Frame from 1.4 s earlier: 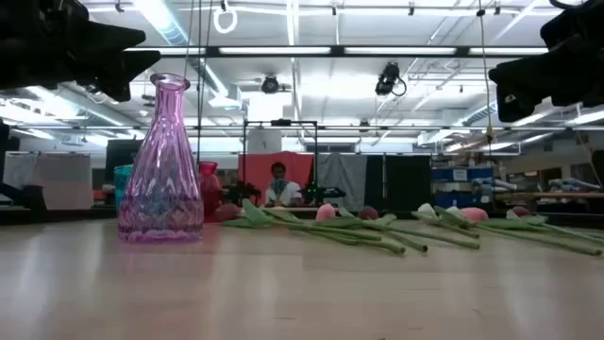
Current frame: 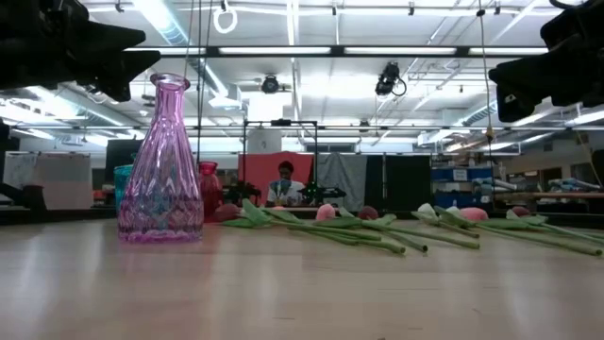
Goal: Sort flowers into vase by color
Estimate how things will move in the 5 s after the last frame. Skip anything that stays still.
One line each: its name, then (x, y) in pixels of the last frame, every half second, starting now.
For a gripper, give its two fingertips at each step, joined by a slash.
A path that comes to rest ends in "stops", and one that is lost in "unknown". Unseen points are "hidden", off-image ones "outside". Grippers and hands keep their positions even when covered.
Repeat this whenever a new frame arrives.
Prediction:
robot's left gripper: (159, 56)/(145, 40) (159, 56)/(145, 39) (157, 44)/(143, 26) (152, 26)/(137, 4) (153, 28)/(139, 7) (154, 32)/(140, 7) (165, 64)/(159, 44) (170, 62)/(163, 41) (170, 58)/(161, 37) (173, 66)/(169, 49) (173, 67)/(169, 50)
robot's right gripper: (496, 73)/(489, 78) (496, 73)/(489, 78) (496, 72)/(489, 76) outside outside outside (457, 44)/(456, 50) (413, 79)/(414, 84) (387, 135)/(393, 137) (499, 194)/(513, 189) (546, 213)/(558, 208)

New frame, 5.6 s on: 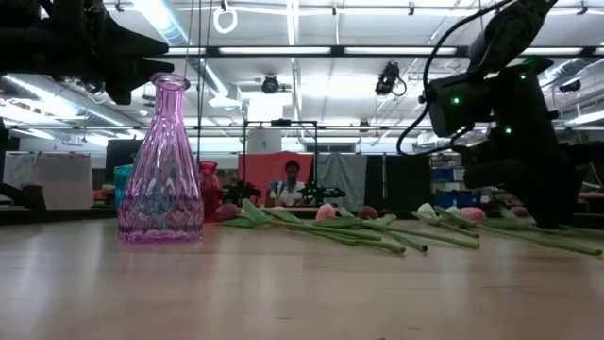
dark purple tulip: (557, 227) (522, 198) (486, 169) (451, 140) (397, 108) (346, 75) (304, 35) (237, 5) (190, 13) (185, 54) (181, 78)
white tulip: (445, 222) (439, 221) (433, 220) (428, 219) stops
robot's left gripper: (173, 67)/(169, 50) (173, 68)/(169, 51) (173, 58)/(168, 38) (172, 59)/(163, 38) (172, 59)/(163, 38) (172, 59)/(163, 38) (169, 48)/(159, 27) (161, 38)/(148, 16) (162, 51)/(152, 34) stops
robot's right gripper: (555, 237)/(569, 233) (561, 232)/(562, 231) (529, 189)/(530, 189) (446, 143)/(446, 143) (383, 97)/(383, 98) (336, 64)/(336, 64) outside outside outside outside/(179, 1) (294, 71)/(300, 88)

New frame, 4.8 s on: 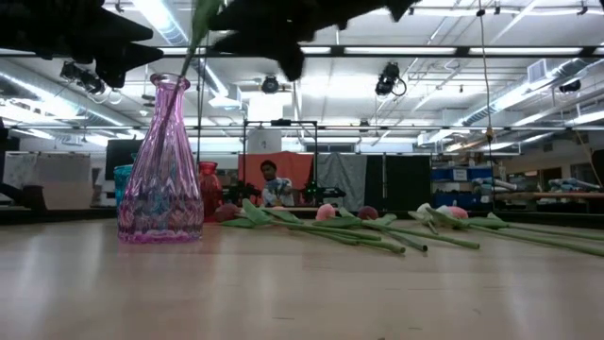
dark purple tulip: (391, 229) (391, 229) (391, 229) (391, 229) (394, 230) (388, 182) (382, 133) (361, 88) (281, 53) (201, 19) (171, 13)
white tulip: (428, 219) (428, 219) (428, 219) (428, 219) (428, 219) (433, 220) (438, 221) stops
robot's right gripper: (216, 30)/(221, 50) (401, 151)/(410, 154) (380, 214)/(392, 215) (379, 226)/(392, 224) (383, 229)/(396, 228) (385, 244)/(398, 241) (401, 227)/(402, 227) (346, 52)/(347, 52) outside outside outside

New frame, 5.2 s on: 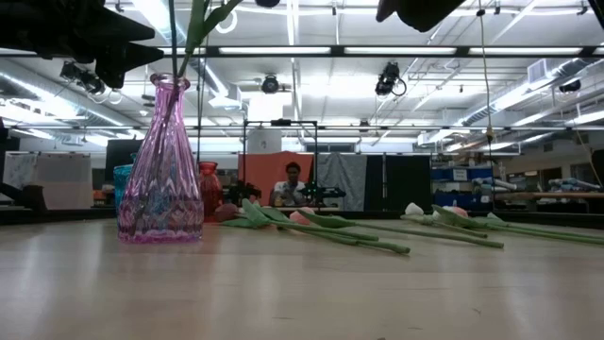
dark purple tulip: (173, 19) (173, 47) (173, 71) stops
pink tulip: (389, 229) (389, 229) (389, 229) (389, 228) (375, 216) (301, 156) (242, 72) (210, 72) (205, 104) (189, 127) (187, 130)
robot's right gripper: outside (185, 7)/(197, 19) (312, 144)/(321, 147) (355, 226)/(366, 223) (356, 231)/(358, 231) (279, 142)/(280, 143) (241, 61)/(242, 61) (207, 61)/(208, 61) (202, 95)/(202, 95) (199, 114)/(203, 118) (235, 108)/(239, 111)

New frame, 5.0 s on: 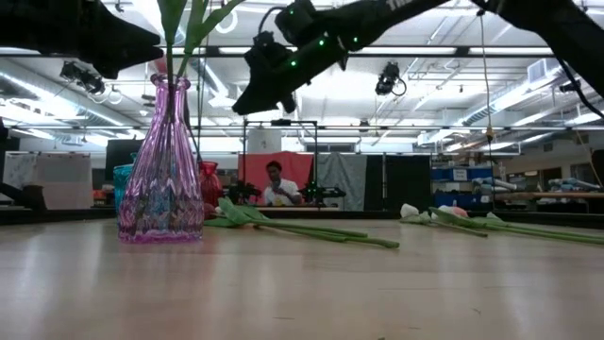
pink tulip: (522, 226) (522, 226) (522, 226) (522, 226) (522, 226) (521, 226) (521, 227) (509, 218) (484, 178) (493, 227) (493, 227)
white tulip: (440, 222) (440, 222) (440, 222) (440, 222) (440, 222) (440, 222) (440, 222) (411, 220) (383, 221) (376, 221) (376, 221)
white tulip: (515, 230) (515, 230) (515, 230) (515, 230) (515, 230) (515, 230) (515, 230) (508, 229) (492, 228) stops
robot's left gripper: (162, 53)/(160, 42) (162, 64)/(159, 52) (161, 69)/(159, 58) (161, 69)/(159, 57) (161, 68)/(159, 56) (161, 67)/(160, 56) (161, 69)/(159, 58) (161, 69)/(158, 57) (161, 62)/(156, 49) stops
robot's right gripper: (233, 108)/(237, 111) (268, 135)/(273, 136) (324, 127)/(330, 128) (384, 151)/(391, 152) (458, 195)/(468, 196) (517, 215)/(527, 212) (511, 229)/(520, 226) (517, 225)/(517, 225) (474, 168)/(474, 168) (497, 212)/(503, 211) (503, 227)/(510, 227)

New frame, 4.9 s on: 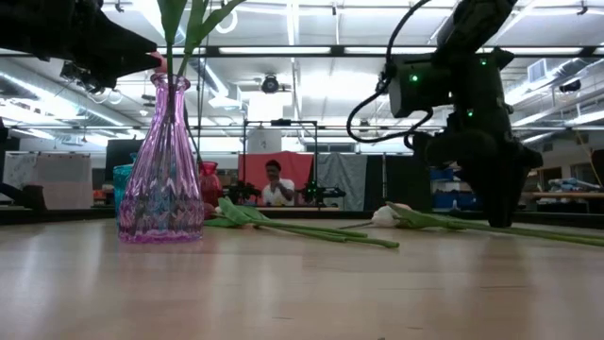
pink tulip: (493, 227) (493, 227) (491, 227) (401, 162) (311, 97) (249, 67) (228, 89) (213, 108) (223, 121) (218, 132) (195, 135)
robot's right gripper: (501, 229)/(508, 228) (488, 224)/(495, 224) (478, 234)/(483, 234) (436, 197)/(436, 197) (295, 40)/(295, 41) (234, 37)/(235, 38) (210, 69)/(211, 69) (210, 93)/(216, 97) (247, 132)/(255, 136) (287, 185)/(299, 186) (282, 196)/(295, 197)

